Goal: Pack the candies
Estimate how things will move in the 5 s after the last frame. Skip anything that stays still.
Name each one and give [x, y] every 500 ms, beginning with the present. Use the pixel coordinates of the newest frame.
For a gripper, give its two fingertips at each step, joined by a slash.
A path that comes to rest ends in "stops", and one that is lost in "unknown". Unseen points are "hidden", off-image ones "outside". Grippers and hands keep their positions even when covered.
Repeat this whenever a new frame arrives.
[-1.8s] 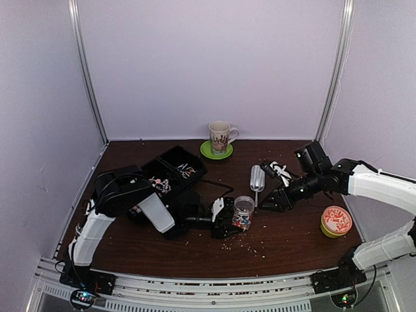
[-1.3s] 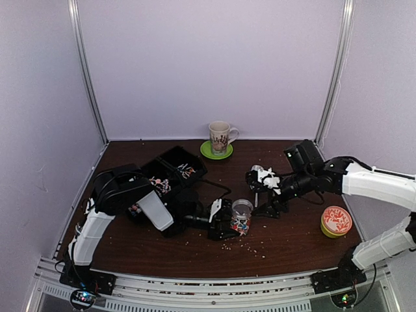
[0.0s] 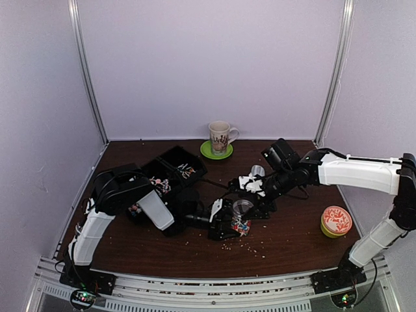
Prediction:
clear candy jar: [242, 219] [242, 219] [241, 216] [241, 212] stops
clear round jar lid: [243, 207] [243, 207] [243, 204] [242, 200] [241, 197] [241, 196] [241, 197] stops
robot's left gripper: [240, 221]/[240, 234] [240, 221]/[240, 234] [240, 217]/[241, 230] [238, 213]/[241, 226] [237, 210]/[241, 223] [236, 210]/[241, 222] [235, 211]/[240, 223] stops
robot's right gripper: [242, 219]/[239, 197] [242, 219]/[240, 199] [240, 215]/[240, 198] [238, 210]/[242, 194] [236, 207]/[244, 190] [238, 200]/[250, 178] [242, 174]/[257, 168] [235, 183]/[242, 183] [238, 195]/[241, 194] [242, 196]/[243, 196] [250, 203]/[252, 203]

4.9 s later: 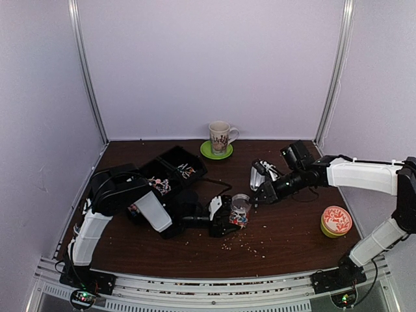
robot's right gripper: [250, 202]/[251, 202] [251, 197]/[255, 195] [236, 195]/[241, 193] [237, 196]/[238, 195] [244, 201]/[246, 200] [254, 214]/[258, 211] [250, 212]/[255, 193] [243, 216]/[241, 193] [240, 216]/[238, 197] [237, 212]/[238, 196] [234, 207]/[239, 192]

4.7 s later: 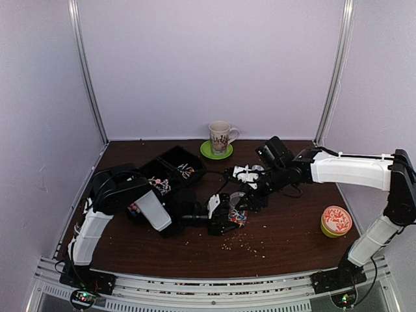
robot's left gripper: [235, 211]/[238, 224] [233, 209]/[238, 221] [231, 207]/[237, 219] [235, 213]/[237, 227] [237, 220]/[237, 234] [238, 221]/[237, 235] [237, 219]/[238, 233] [236, 212]/[239, 225] [233, 208]/[238, 220] [232, 208]/[237, 220] [230, 207]/[235, 218]
robot's right gripper: [236, 209]/[239, 193] [232, 205]/[239, 191] [230, 211]/[243, 190] [243, 212]/[246, 186] [244, 221]/[238, 196] [242, 221]/[236, 198] [241, 219]/[237, 200] [235, 211]/[236, 194] [233, 208]/[239, 190] [239, 212]/[244, 194] [248, 220]/[251, 199]

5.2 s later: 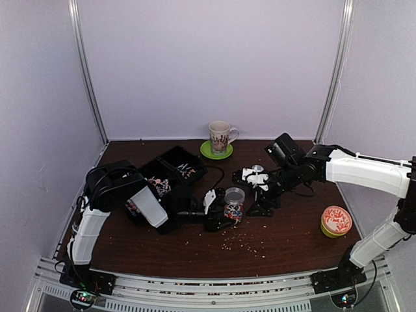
clear candy jar: [234, 206] [235, 212] [236, 213] [237, 213] [237, 211] [236, 210] [236, 214] [238, 217] [239, 217] [239, 215] [238, 210]
clear round jar lid: [235, 194] [236, 200] [237, 201] [239, 201] [238, 199] [237, 198] [238, 202] [239, 205] [240, 205] [240, 203] [240, 199]
robot's left gripper: [231, 209]/[235, 221] [234, 214]/[235, 227] [235, 215]/[236, 228] [235, 213]/[238, 226] [234, 211]/[238, 224] [233, 210]/[236, 223] [235, 215]/[235, 229] [237, 218]/[237, 232] [237, 219]/[237, 232] [237, 217]/[237, 230] [235, 211]/[238, 223]
robot's right gripper: [247, 215]/[249, 192] [239, 217]/[236, 193] [237, 220]/[234, 196] [238, 222]/[240, 199] [240, 221]/[244, 198] [247, 228]/[250, 204] [243, 218]/[240, 190] [242, 219]/[236, 196] [241, 218]/[236, 197] [239, 214]/[237, 198] [236, 208]/[238, 192]

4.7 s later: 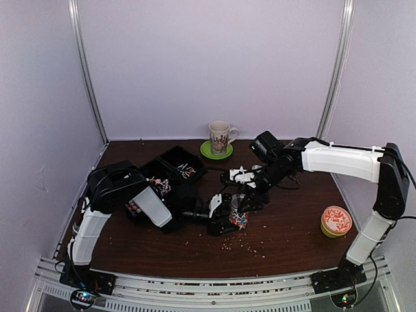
clear candy jar: [239, 212] [238, 209] [236, 205] [237, 209] [238, 215] [239, 217] [239, 216] [238, 215] [237, 211] [229, 198] [223, 189]
clear round jar lid: [240, 200] [239, 197] [237, 194] [238, 198] [240, 204] [240, 205] [240, 204] [239, 203] [238, 199] [229, 186] [224, 177]
robot's left gripper: [237, 214]/[239, 227] [234, 210]/[238, 223] [233, 209]/[238, 222] [232, 208]/[237, 221] [237, 218]/[237, 232] [238, 219]/[237, 233] [237, 217]/[238, 230] [237, 216]/[238, 230] [225, 207]/[232, 227] [206, 191]/[220, 210] [183, 180]/[203, 195]
robot's right gripper: [238, 211]/[237, 195] [235, 207]/[238, 192] [234, 206]/[240, 190] [243, 205]/[249, 183] [246, 216]/[241, 192] [242, 219]/[237, 198] [240, 216]/[237, 199] [239, 214]/[239, 198] [239, 210]/[241, 194] [227, 194]/[232, 180] [219, 185]/[230, 166]

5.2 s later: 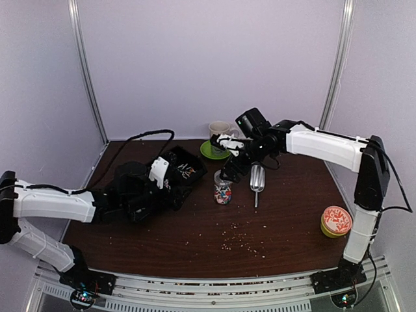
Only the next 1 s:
robot's left gripper: [169, 174]/[191, 188] [114, 159]/[141, 168] [82, 166]/[110, 170]
robot's right gripper: [222, 177]/[234, 158] [269, 156]/[292, 142] [319, 157]/[345, 152]

